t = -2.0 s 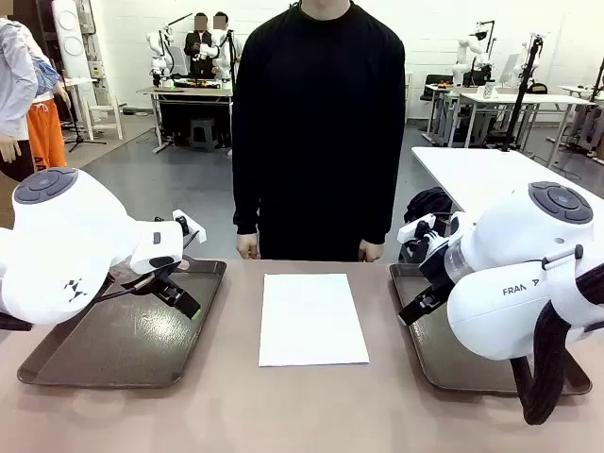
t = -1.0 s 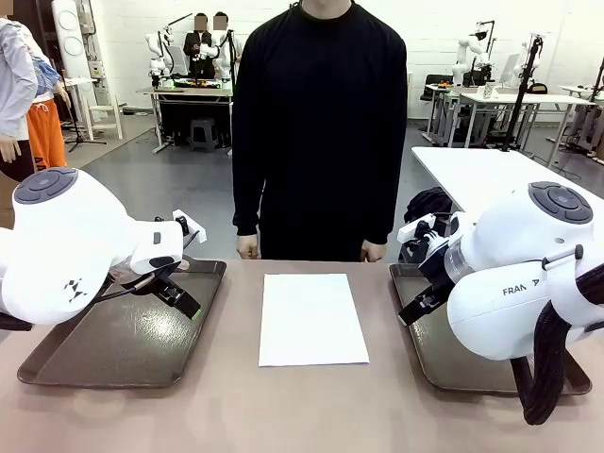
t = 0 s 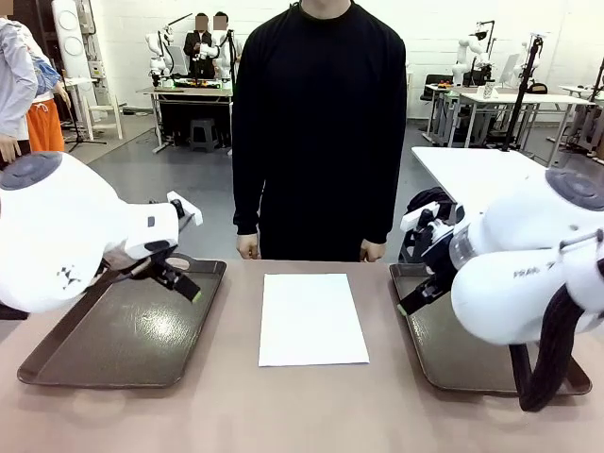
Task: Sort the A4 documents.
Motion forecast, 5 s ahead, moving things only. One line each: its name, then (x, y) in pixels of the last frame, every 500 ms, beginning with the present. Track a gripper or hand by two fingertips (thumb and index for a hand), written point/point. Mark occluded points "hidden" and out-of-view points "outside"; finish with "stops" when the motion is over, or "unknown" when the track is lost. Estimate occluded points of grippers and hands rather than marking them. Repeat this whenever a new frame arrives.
white A4 sheet: (311, 317) (311, 317) (311, 317) (311, 317) (311, 317) (311, 317) (311, 317) (316, 303) (300, 234) (295, 231) (298, 236)
hand on the left: (254, 257)/(247, 260) (254, 257)/(247, 260) (254, 257)/(247, 260) (254, 257)/(247, 260) (257, 253)/(251, 257) (266, 257)/(257, 262) (281, 281)/(261, 283) (271, 262)/(265, 264) (267, 226)/(255, 230) (265, 218)/(255, 226) (265, 224)/(255, 228)
hand on the right: (361, 259)/(368, 261) (361, 259)/(367, 261) (361, 259)/(367, 261) (361, 259)/(367, 261) (362, 256)/(368, 261) (357, 253)/(361, 259) (345, 252)/(349, 259) (346, 256)/(344, 266) (338, 225)/(349, 230) stops
robot's left gripper: (196, 293)/(164, 272) (181, 256)/(153, 239) (131, 245)/(110, 234) (127, 244)/(103, 230) stops
robot's right gripper: (436, 285)/(404, 306) (498, 244)/(471, 259) (550, 221)/(524, 230) (535, 228)/(511, 238) stops

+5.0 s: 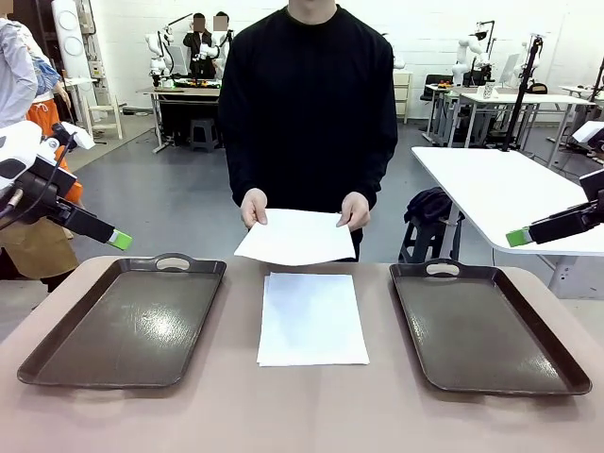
white A4 sheet: (298, 236) (294, 235) (290, 229) (292, 226) (295, 225) (296, 223) (300, 220) (304, 221) stops
hand on the left: (265, 224)/(255, 228) (257, 223)/(248, 227) (255, 219)/(246, 224) (260, 215)/(251, 220) (264, 212)/(254, 218) (263, 210)/(254, 215) (267, 208)/(258, 213) stops
hand on the right: (337, 226)/(348, 228) (394, 232)/(409, 245) (472, 254)/(505, 266) (471, 258)/(504, 271) (467, 259)/(500, 273) stops
robot's right gripper: (536, 229)/(511, 239) (536, 229)/(511, 239) (536, 229)/(511, 239) (536, 230)/(511, 239) (516, 253)/(492, 255) (468, 287)/(447, 273) (399, 271)/(386, 241) (365, 254)/(358, 219) (345, 242)/(341, 203) (332, 236)/(330, 206) (328, 230)/(327, 214)

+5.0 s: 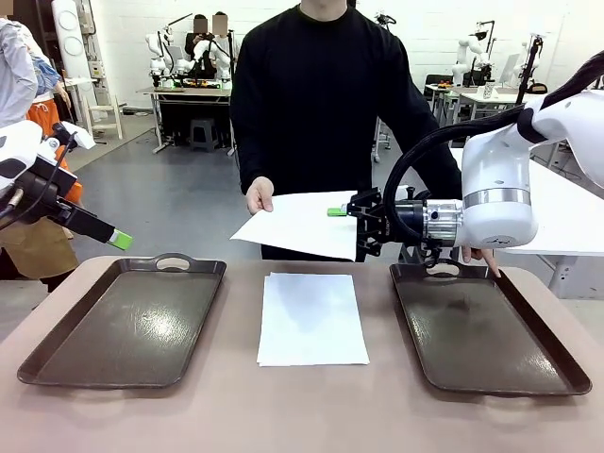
white A4 sheet: (304, 224) (301, 225) (299, 226) (311, 234) (316, 239) (316, 240) (352, 251) (397, 264) (442, 277) (442, 307) (469, 319)
hand on the left: (271, 210)/(261, 216) (271, 210)/(261, 216) (269, 211)/(256, 217) (262, 244)/(252, 247) (260, 256)/(251, 259) stops
robot's right gripper: (328, 230)/(327, 214) (326, 222)/(326, 220) (325, 221)/(325, 220) (325, 220)/(325, 220) (325, 220)/(325, 220) (325, 220)/(325, 220) (370, 237)/(370, 237) (457, 241)/(457, 240) (444, 254)/(444, 254) (453, 288)/(452, 287) (482, 301)/(482, 301)

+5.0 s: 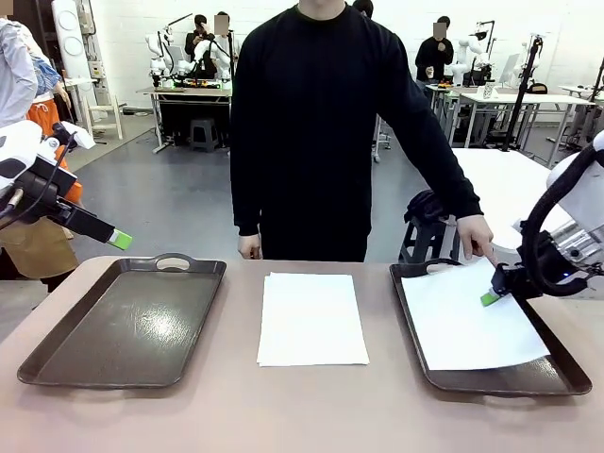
hand on the right: (469, 259)/(498, 268) (471, 257)/(503, 268) (467, 256)/(498, 266) (465, 253)/(497, 265) (428, 241)/(450, 251) (391, 230)/(402, 238) (367, 239)/(371, 246) (370, 250)/(375, 256) (366, 252)/(370, 259) stops
robot's right gripper: (482, 301)/(482, 301) (491, 308)/(491, 308) (488, 308)/(480, 303) (505, 311)/(484, 302) (529, 307)/(494, 299) (529, 305)/(494, 297) (530, 305)/(494, 298) (530, 305)/(494, 298) (518, 252)/(490, 256) (513, 245)/(507, 252) (520, 239)/(515, 245)

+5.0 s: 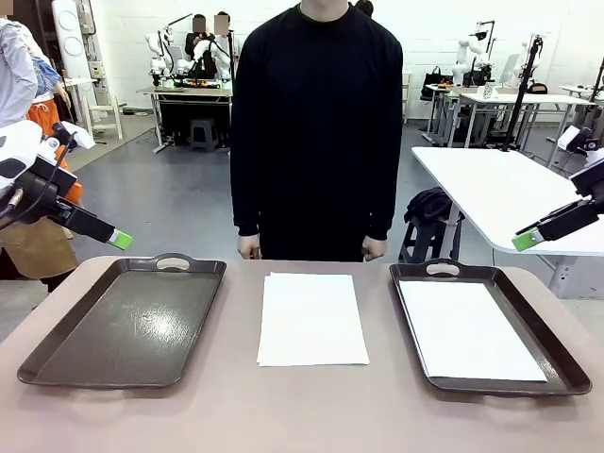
white A4 sheet: (311, 318) (311, 318) (311, 318) (311, 318) (307, 306) (298, 255) (285, 230) (294, 226) (294, 227) (290, 230) (289, 226)
hand on the left: (257, 256)/(249, 260) (257, 257)/(249, 260) (281, 264)/(260, 276) (283, 277)/(267, 279) (271, 265)/(261, 271) (259, 227)/(249, 232) (259, 212)/(248, 216) (269, 210)/(257, 213) (265, 211)/(254, 215) (258, 214)/(247, 218) (259, 209)/(248, 213)
hand on the right: (363, 253)/(367, 260) (363, 254)/(367, 261) (347, 244)/(351, 254) (337, 257)/(348, 278) (334, 251)/(346, 269) (325, 224)/(337, 229) (325, 214)/(335, 218) (333, 210)/(344, 213) (378, 227)/(397, 235) (431, 251)/(459, 262) (439, 256)/(469, 269)

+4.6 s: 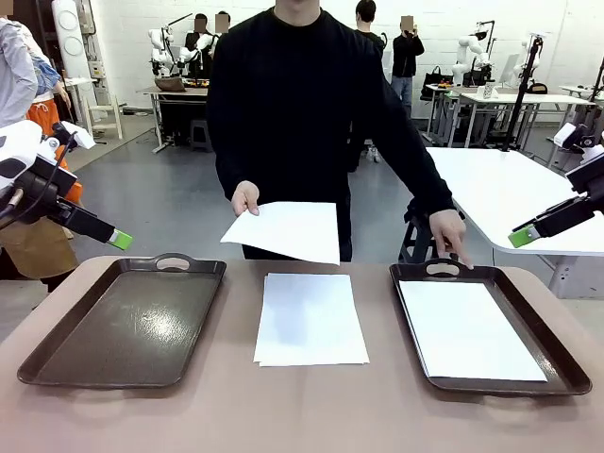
white A4 sheet: (290, 230) (289, 226) (292, 220) (295, 216) (293, 217) (298, 218) (304, 216) (305, 217) (304, 218) (301, 219) (298, 218)
hand on the left: (257, 214)/(245, 218) (259, 208)/(248, 212) (265, 202)/(255, 207) (270, 199)/(259, 203) (267, 199)/(256, 204) (271, 200)/(259, 204) (275, 199)/(263, 203) (276, 199)/(263, 204) (274, 199)/(262, 204) (273, 200)/(261, 205) (270, 201)/(257, 205)
robot's right gripper: (517, 236)/(512, 242) (517, 236)/(512, 242) (515, 241)/(509, 245) (473, 260)/(464, 243) (424, 255)/(418, 223) (380, 251)/(374, 215) (352, 237)/(349, 199) (335, 236)/(336, 196) (330, 230)/(330, 204) (327, 220)/(327, 214) (326, 217)/(326, 217)

